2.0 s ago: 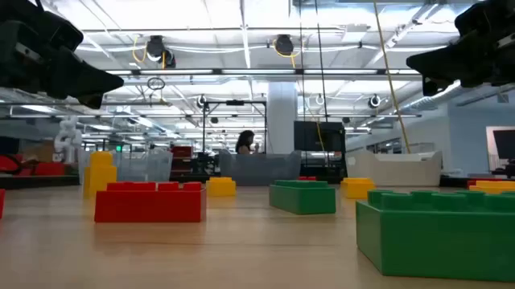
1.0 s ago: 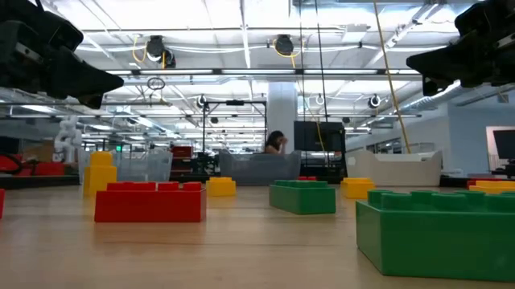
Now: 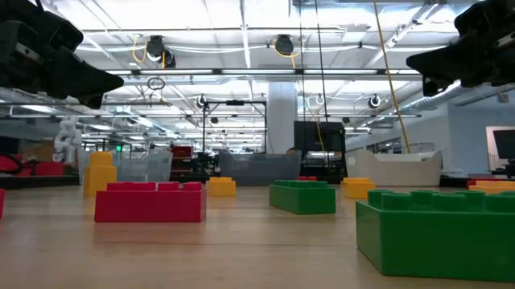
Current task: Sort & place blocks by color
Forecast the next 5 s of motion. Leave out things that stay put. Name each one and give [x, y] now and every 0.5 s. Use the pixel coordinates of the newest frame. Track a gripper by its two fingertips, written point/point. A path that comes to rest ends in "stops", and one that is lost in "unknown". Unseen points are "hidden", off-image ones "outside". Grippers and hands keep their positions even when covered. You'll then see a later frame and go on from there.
robot's left gripper: [121, 84]/[119, 83] [121, 84]/[119, 83] [126, 48]/[124, 47] [121, 14]/[119, 12] [142, 43]/[140, 31] [175, 39]/[180, 37] [203, 57]/[214, 59] stops
robot's right gripper: [411, 77]/[411, 77] [410, 67]/[410, 67] [408, 67]/[408, 67] [413, 4]/[410, 7] outside [350, 45]/[347, 42] [433, 105]/[435, 103] [505, 141]/[507, 134] [476, 159]/[483, 155] [486, 176]/[494, 171] [503, 197]/[513, 191]

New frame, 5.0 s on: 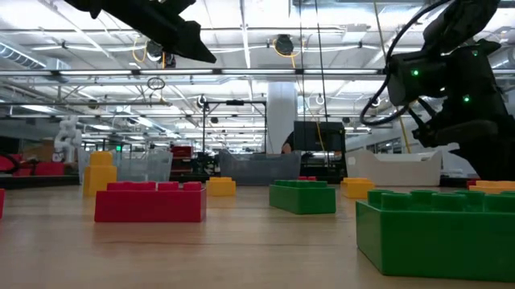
red toy block: [489, 185] [490, 185] [490, 185] [470, 178] [396, 129] [391, 131] hidden hidden hidden hidden hidden
robot's left gripper: [207, 58]/[217, 61] [207, 58]/[217, 61] [207, 58]/[217, 61] [207, 57]/[217, 60] [207, 56]/[217, 60] [207, 56]/[217, 60] [207, 57]/[217, 61] [207, 58]/[217, 62] [206, 59]/[216, 63] [205, 65]/[215, 68] [171, 111]/[174, 110]
robot's right gripper: [503, 197]/[513, 191] [478, 188]/[495, 184] [484, 187]/[494, 184] [478, 179]/[482, 178] [377, 115]/[382, 113] [385, 130]/[391, 129] [388, 138]/[396, 136] [377, 136]/[388, 134] [339, 112]/[344, 117] [348, 108]/[344, 114] [356, 118]/[349, 123]

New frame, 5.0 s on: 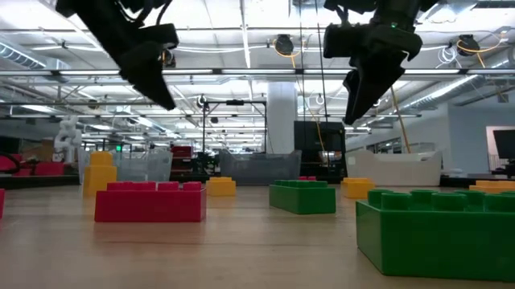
tall yellow toy block: [100, 175] [100, 175] [100, 175] [102, 175] [103, 175] [107, 171] [113, 159] [118, 148] [125, 163] [129, 171] [130, 171]
robot's left gripper: [171, 111]/[174, 110] [133, 126]/[133, 116] [108, 153]/[102, 149] [108, 181]/[103, 183] [98, 192]/[97, 194] [120, 170]/[122, 171] [139, 120]/[145, 122] [120, 147]/[128, 149] [123, 161]/[132, 164] [121, 158]/[133, 162] [156, 105]/[166, 102]
robot's right gripper: [356, 118]/[349, 123] [367, 133]/[355, 136] [382, 156]/[369, 155] stops

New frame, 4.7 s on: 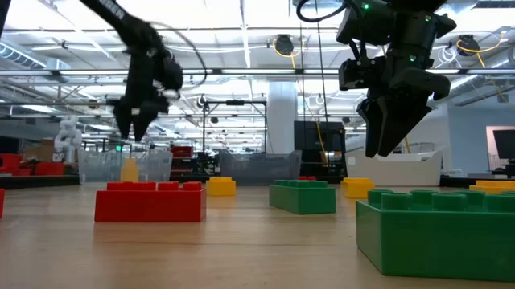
green toy block: hidden hidden hidden hidden hidden hidden hidden [127, 114] [215, 104] [247, 108] [244, 142]
robot's left gripper: [126, 137]/[138, 140] [157, 94]/[165, 88] [108, 108]/[110, 102] outside outside outside outside [154, 121]/[161, 117] [213, 102]/[219, 100] [253, 114]/[260, 114] [241, 148]/[249, 149]
robot's right gripper: [381, 155]/[370, 156] [381, 155]/[369, 155] [384, 156]/[371, 156] [371, 151]/[361, 153] [371, 151]/[362, 153] [371, 151]/[362, 153] [371, 151]/[362, 153] [347, 140]/[341, 144] [340, 136]/[335, 140] [339, 133]/[335, 139] [337, 129]/[332, 136]

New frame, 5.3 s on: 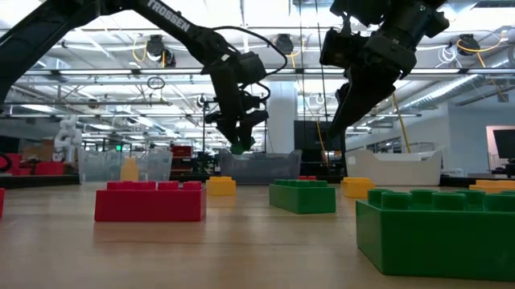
small yellow toy block: [220, 187] [220, 187] [220, 187] [220, 187] [220, 187] [220, 187] [219, 186] [221, 187] [221, 179] [214, 139] [182, 112]
robot's left gripper: [238, 148]/[248, 150] [233, 148]/[248, 150] [236, 90]/[246, 86] [217, 114]/[219, 113] [217, 152]/[211, 157] [231, 156]/[227, 159] [220, 175]/[230, 173] [216, 195]/[225, 197] [219, 193]/[223, 195] [215, 142]/[218, 145] [179, 113]/[186, 115]
robot's right gripper: [337, 129]/[331, 135] [337, 129]/[331, 135] [338, 130]/[333, 136] [342, 133]/[336, 139] [342, 133]/[336, 138] [342, 133]/[336, 138] [343, 133]/[337, 139] [346, 135]/[340, 141] stops

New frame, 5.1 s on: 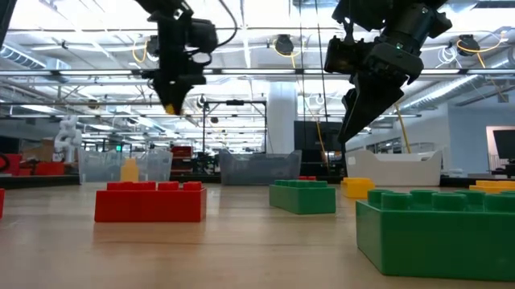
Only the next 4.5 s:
small yellow toy block: [173, 108] [146, 134] [144, 148] [154, 175] stops
robot's left gripper: [168, 114]/[176, 116] [136, 138]/[145, 140] [139, 148]/[151, 149] [140, 146]/[158, 149] [166, 111]/[180, 109] [183, 90]/[191, 81] [223, 104]/[235, 98] [231, 116]/[244, 111] [211, 126]/[221, 125] [203, 127]/[212, 127]
robot's right gripper: [347, 136]/[341, 141] [347, 136]/[341, 141] [347, 136]/[341, 141] [347, 136]/[341, 141] [347, 136]/[340, 141] [343, 136]/[338, 140] [321, 131]/[329, 138] [311, 123]/[306, 122] [323, 161]/[303, 154] [322, 178]/[298, 170]

